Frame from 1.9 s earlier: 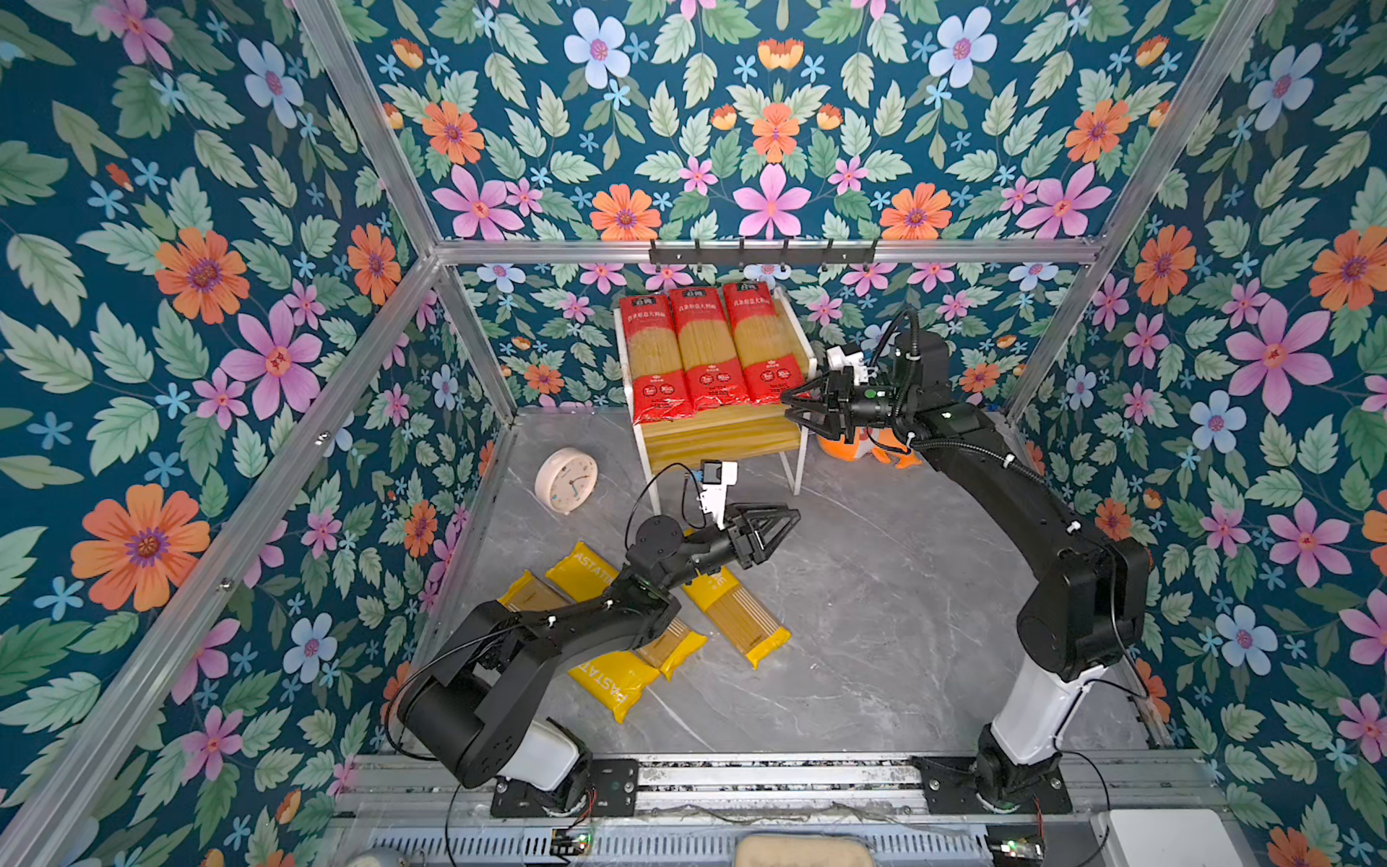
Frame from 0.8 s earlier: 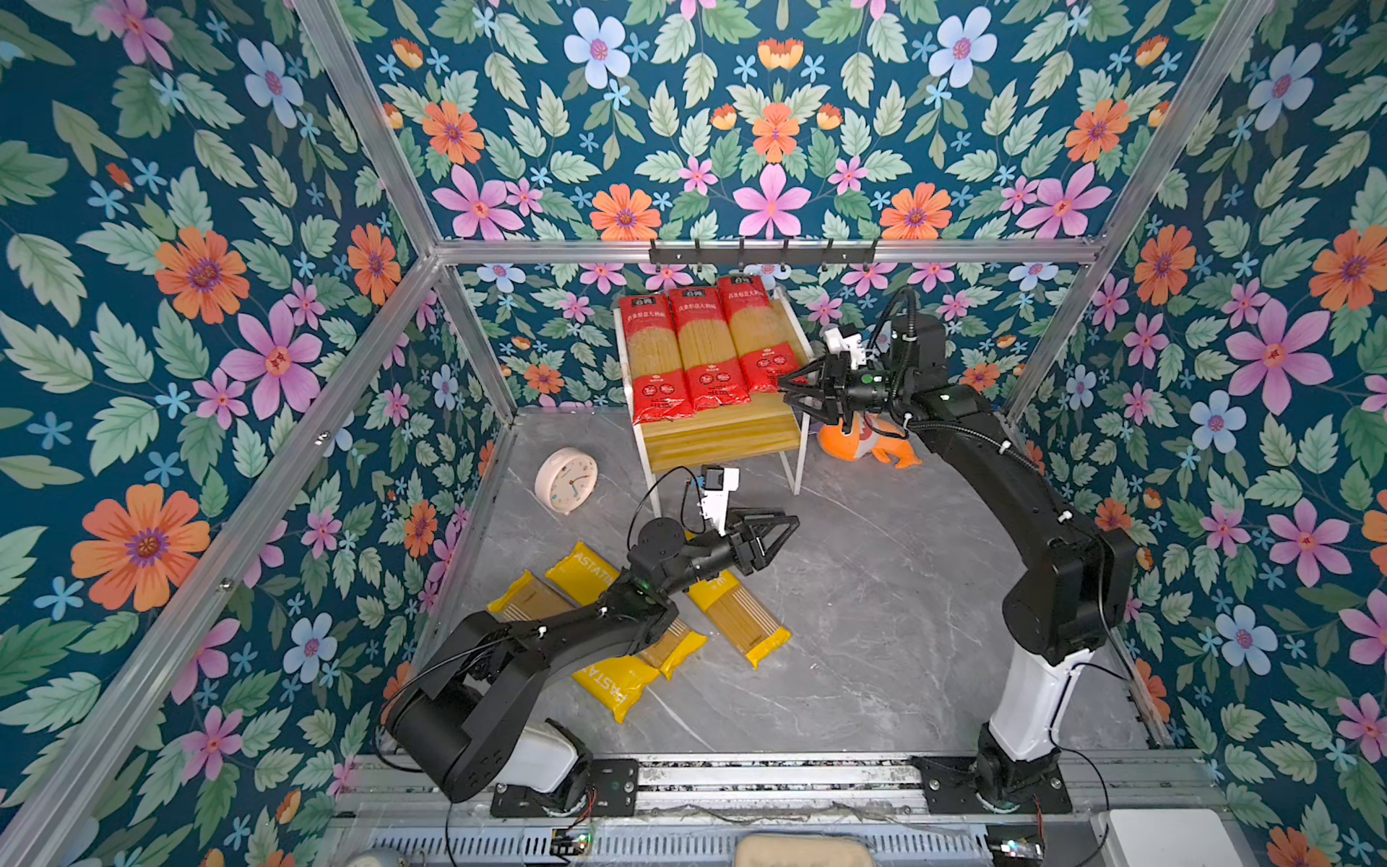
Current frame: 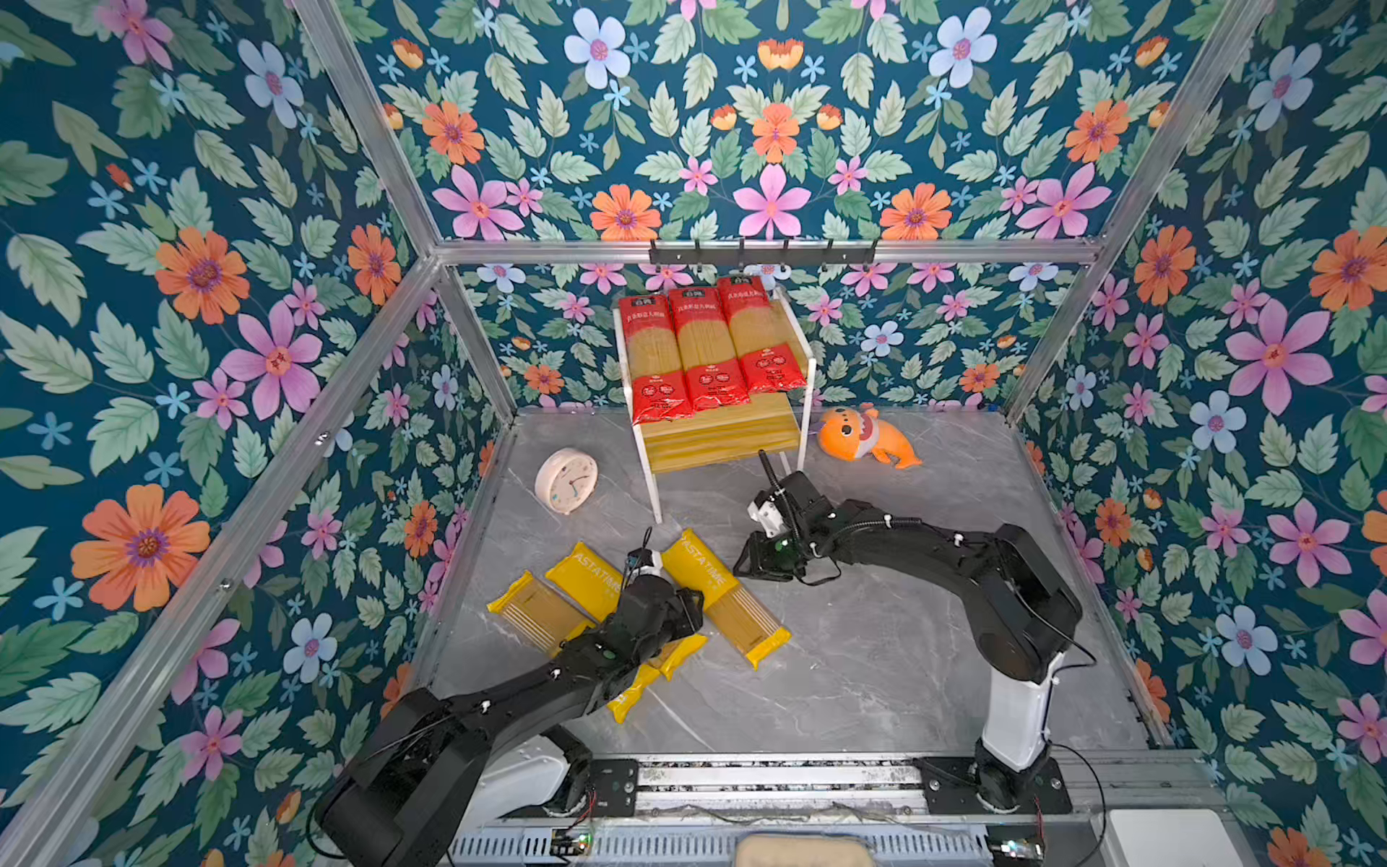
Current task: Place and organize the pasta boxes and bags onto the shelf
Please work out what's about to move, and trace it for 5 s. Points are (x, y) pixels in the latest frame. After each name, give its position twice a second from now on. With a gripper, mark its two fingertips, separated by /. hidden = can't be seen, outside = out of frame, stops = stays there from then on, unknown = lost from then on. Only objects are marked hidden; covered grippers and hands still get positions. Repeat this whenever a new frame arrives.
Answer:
yellow spaghetti bag: (724, 596) (721, 598) (733, 589) (762, 559) (776, 525) (771, 521) stops
robot's left gripper: (678, 604)/(702, 596) (681, 607)/(699, 598) (691, 592)/(707, 583) (709, 547)/(729, 549) (750, 549)/(767, 563) (757, 536)/(770, 553) (760, 527)/(773, 539) (766, 516)/(779, 533) (760, 523)/(768, 532) (765, 529)/(765, 530) (770, 526)/(772, 527)
robot's right gripper: (735, 571)/(748, 574) (723, 580)/(734, 580) (734, 581)/(734, 581) (763, 551)/(763, 551) (784, 515)/(784, 515) (778, 510)/(778, 510) (771, 511)/(771, 511) (769, 507)/(769, 506) (771, 500)/(771, 500) (779, 509)/(780, 506) (776, 516)/(782, 503)

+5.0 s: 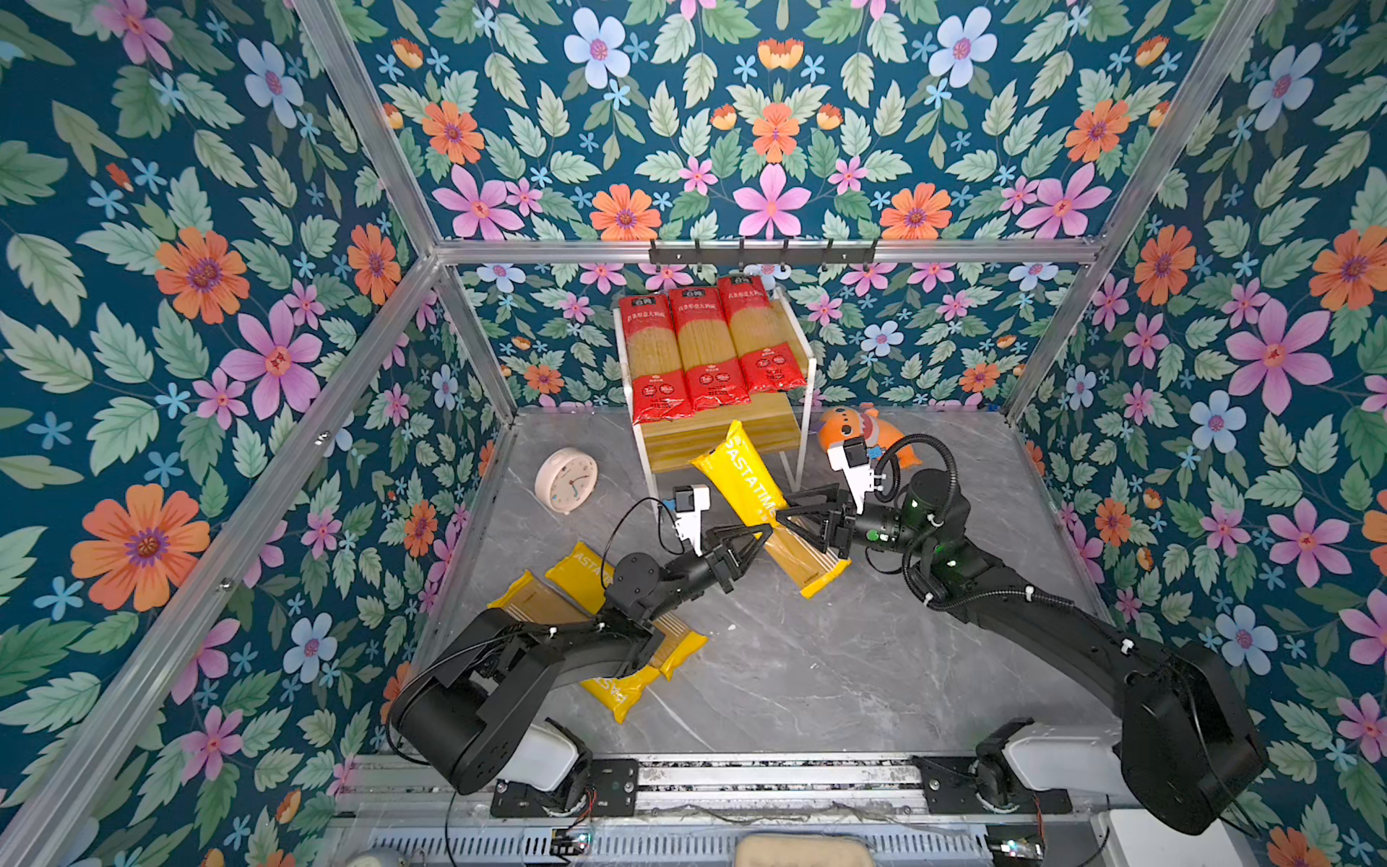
yellow spaghetti bag: (772, 512) (775, 519) (774, 516) (761, 518) (752, 522) (746, 517) (742, 495) (729, 456) (699, 435) (687, 427) (679, 424)
robot's left gripper: (770, 526)/(772, 527) (777, 541)/(778, 543) (769, 535)/(777, 545) (780, 528)/(782, 532) (759, 535)/(762, 537) (760, 529)/(763, 530) (739, 532)/(745, 531) (704, 544)/(715, 544) (639, 557)/(662, 550) stops
robot's right gripper: (776, 516)/(782, 503) (775, 518)/(783, 505) (771, 509)/(771, 506) (764, 499)/(763, 495) (792, 552)/(794, 551) (782, 575)/(783, 575) (777, 558)/(778, 558) (750, 502)/(751, 505) (699, 476)/(701, 479) (703, 485)/(711, 498) (694, 483)/(697, 486)

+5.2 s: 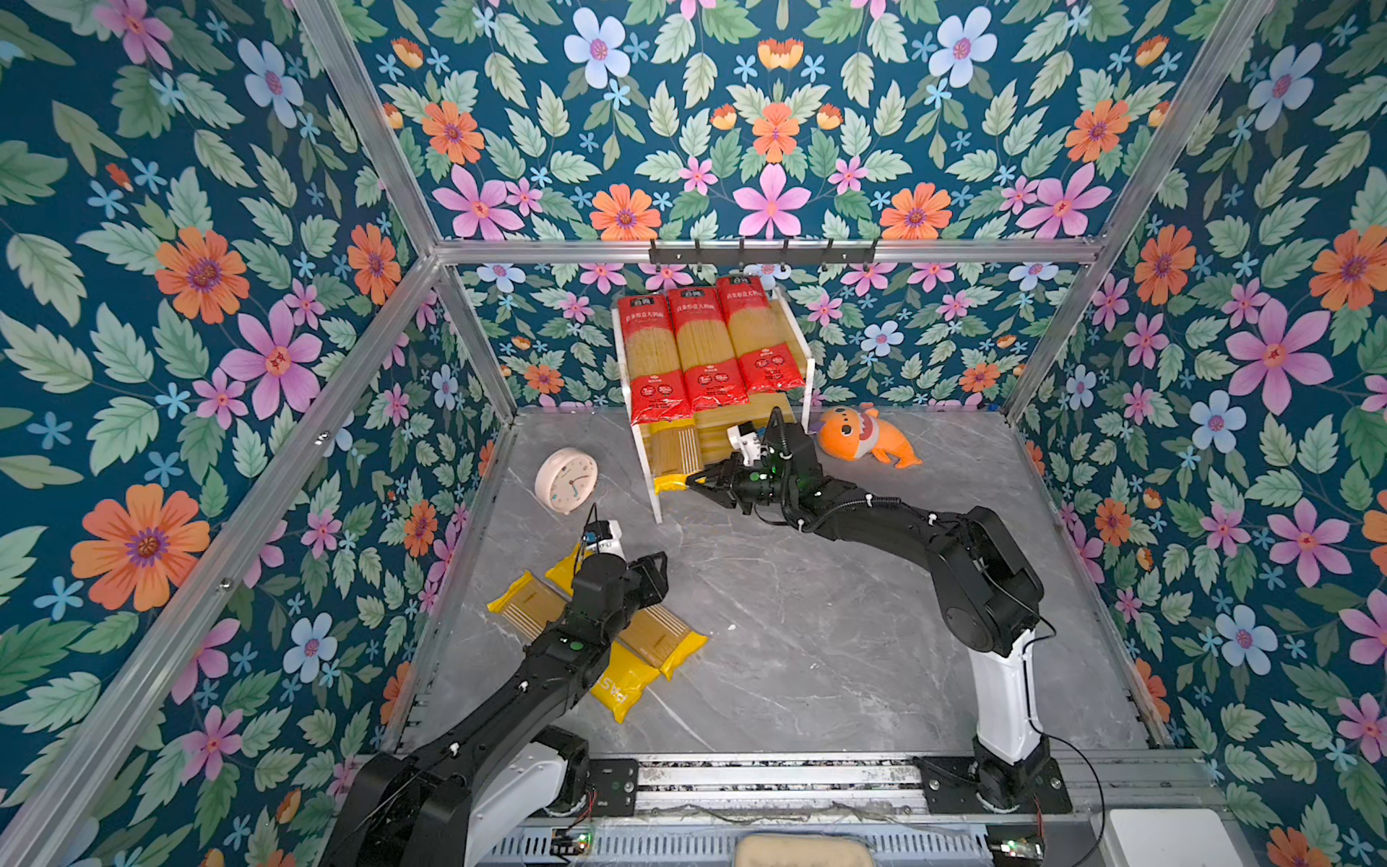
yellow spaghetti bag: (626, 607) (626, 607) (626, 607) (626, 607) (626, 607) (637, 608) (665, 613) (684, 616) (685, 616) (723, 610) (739, 607)
robot's left gripper: (644, 565)/(665, 557) (645, 567)/(666, 560) (640, 567)/(662, 558) (606, 602)/(625, 586) (601, 614)/(620, 598) (602, 612)/(620, 596) (609, 603)/(627, 588) (613, 593)/(632, 579) (613, 599)/(632, 585) (631, 593)/(650, 581) (685, 588)/(705, 581)
robot's right gripper: (688, 481)/(689, 482) (680, 476)/(683, 479) (694, 496)/(702, 506) (658, 593)/(676, 593) (656, 623)/(675, 615) (675, 627)/(692, 618) (732, 621)/(749, 614) (691, 611)/(713, 601) (674, 602)/(691, 594) (752, 595)/(762, 595) (755, 570)/(776, 577)

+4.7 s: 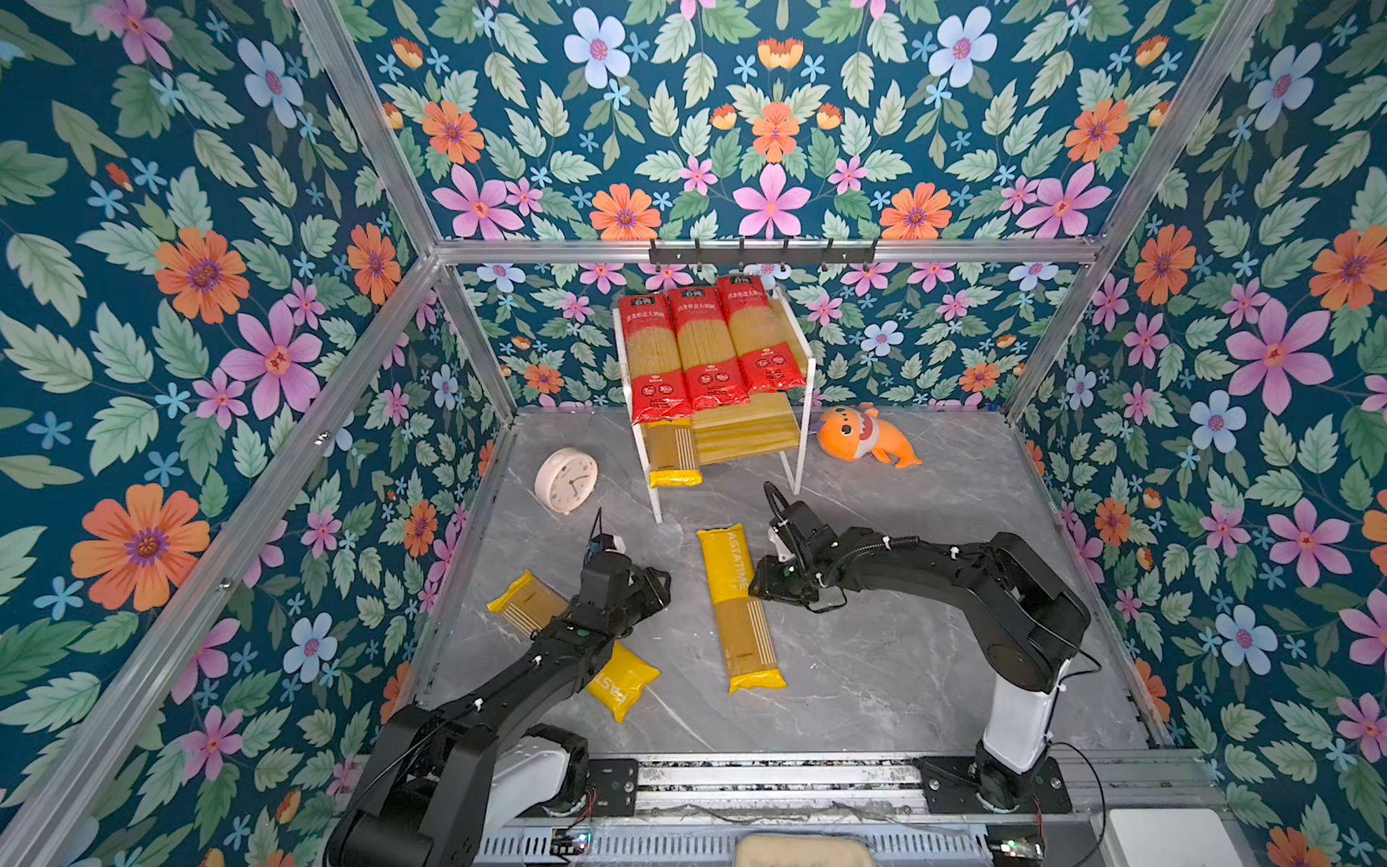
yellow spaghetti bag: (739, 607) (739, 607) (739, 611) (745, 583) (741, 553) (737, 522) (730, 528) (729, 536) (730, 545) (731, 536) (732, 519)
robot's left gripper: (651, 589)/(670, 578) (691, 592)/(710, 585) (694, 578)/(714, 574) (696, 563)/(718, 570) (704, 553)/(726, 567) (714, 529)/(732, 544) (740, 522)/(744, 532) (742, 526)/(745, 533) (739, 535)/(743, 539) (732, 535)/(737, 537) (742, 511)/(745, 509)
robot's right gripper: (751, 591)/(772, 595) (742, 561)/(759, 568) (748, 567)/(749, 568) (752, 539)/(752, 539) (747, 502)/(747, 502) (739, 492)/(739, 492) (731, 493)/(732, 493) (734, 492)/(734, 492) (734, 502)/(738, 497) (757, 518)/(766, 515) (766, 580)/(778, 580)

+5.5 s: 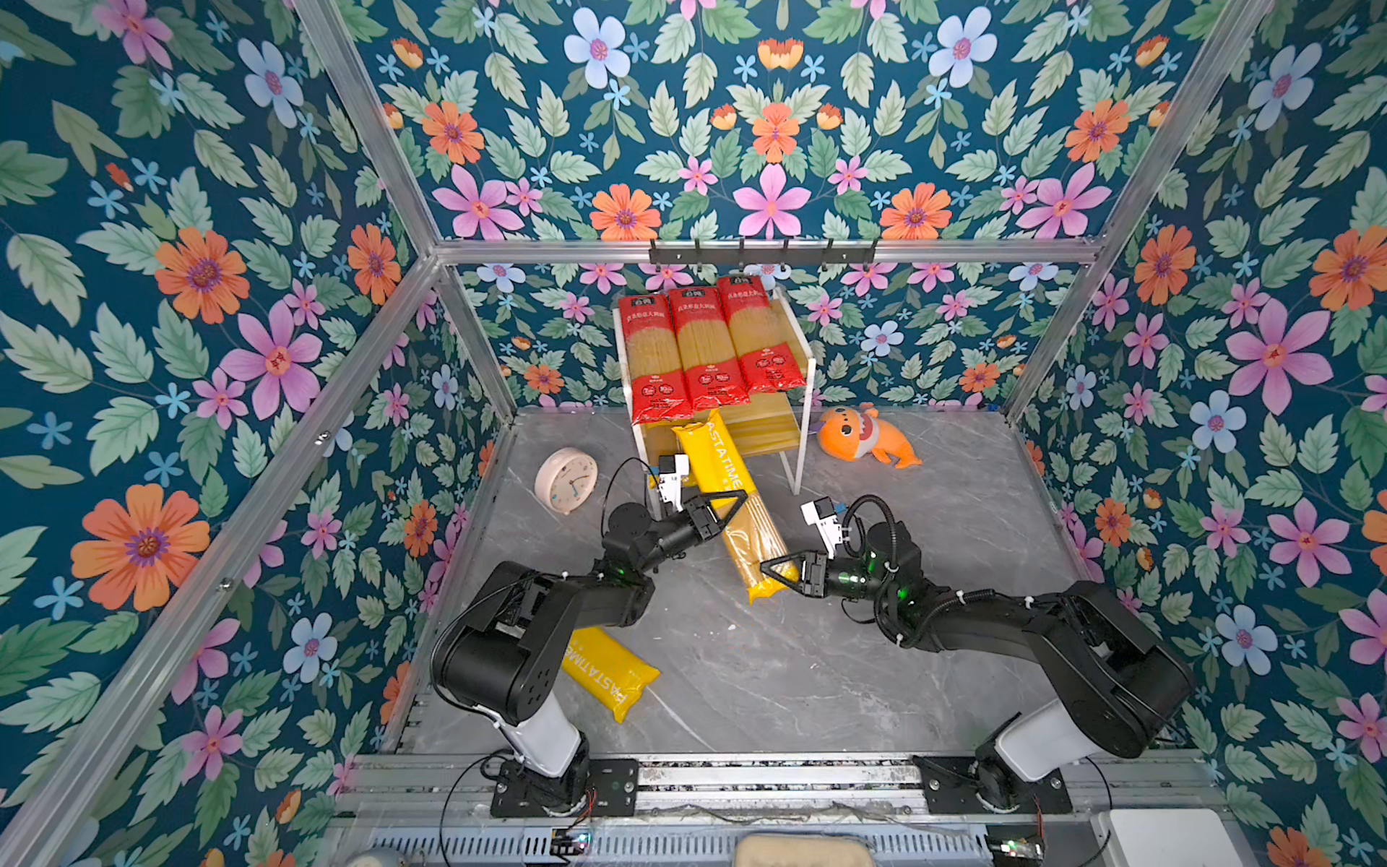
yellow spaghetti bag: (730, 507) (739, 464) (730, 420) (720, 422) stops
robot's left gripper: (743, 496)/(746, 494) (719, 500)/(727, 494) (676, 524)/(694, 519) (673, 546)/(691, 539) (682, 547)/(699, 540) (680, 546)/(697, 539) (647, 549)/(669, 537) (596, 559)/(621, 542) (599, 564)/(622, 546) (606, 556)/(629, 540) (618, 544)/(640, 529)
robot's right gripper: (762, 567)/(764, 567) (753, 519)/(755, 520) (736, 466)/(739, 469) (727, 472)/(734, 484) (726, 468)/(728, 471) (724, 470)/(730, 481) (710, 547)/(721, 557) (638, 644)/(658, 640) (630, 678)/(647, 670) (665, 654)/(668, 653) (746, 629)/(747, 629)

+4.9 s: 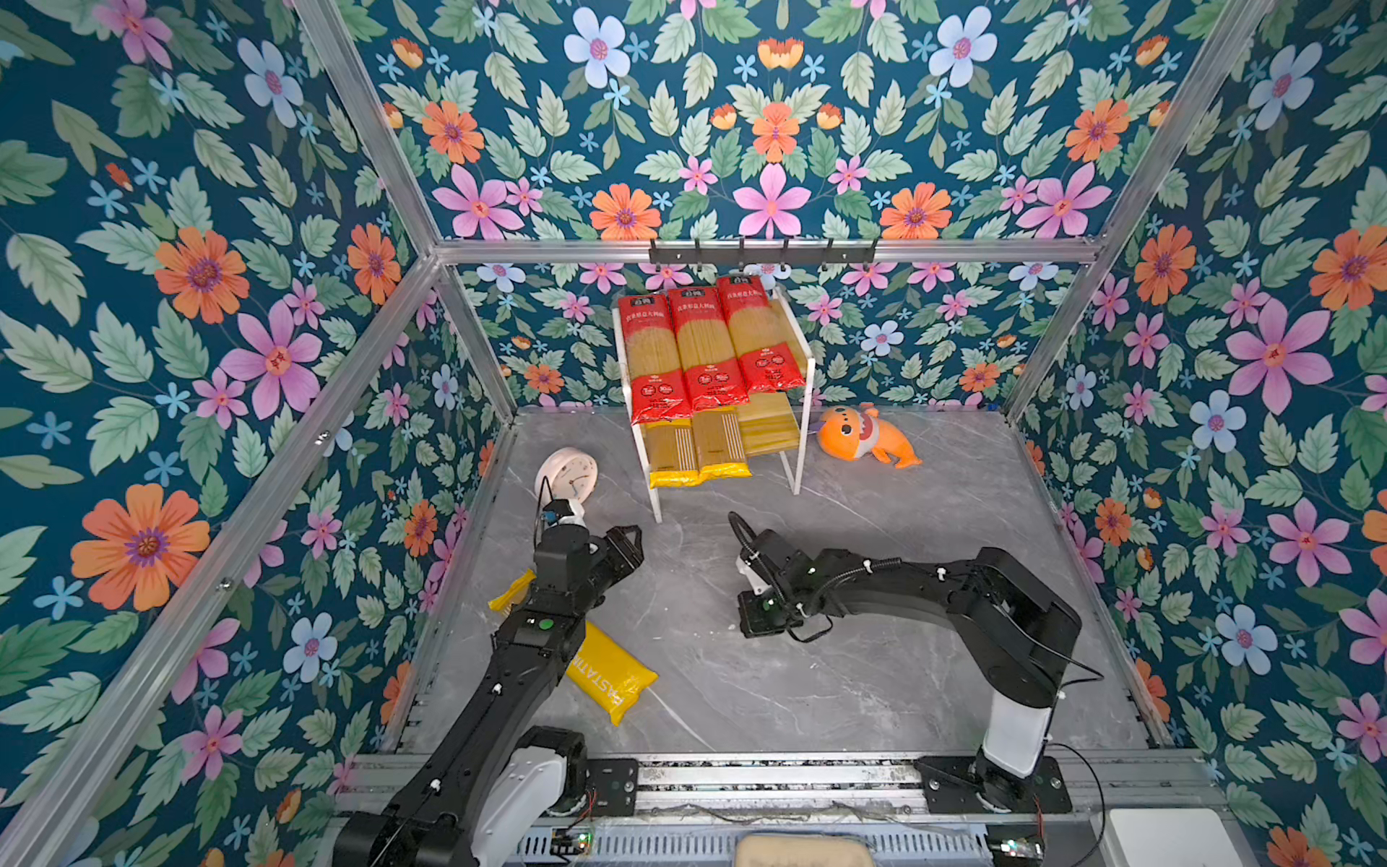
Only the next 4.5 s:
yellow spaghetti bag: (572, 646) (572, 646) (575, 643) (587, 626) (661, 598) (691, 598) (691, 598) (678, 611) (711, 608) (725, 615)
robot's left gripper: (617, 546)/(640, 530) (602, 537)/(627, 521) (597, 537)/(623, 521) (606, 532)/(632, 517) (622, 532)/(646, 518) (650, 594)/(676, 581) (641, 617)/(662, 602) (641, 618)/(655, 607) (644, 592)/(662, 581) (661, 606)/(680, 597)
robot's right gripper: (742, 630)/(743, 630) (686, 643)/(698, 639) (629, 668)/(650, 658) (647, 657)/(651, 656) (725, 630)/(725, 630) (725, 604)/(742, 604) (698, 566)/(715, 568) (685, 590)/(689, 591) (709, 586)/(710, 586) (738, 587)/(749, 592)

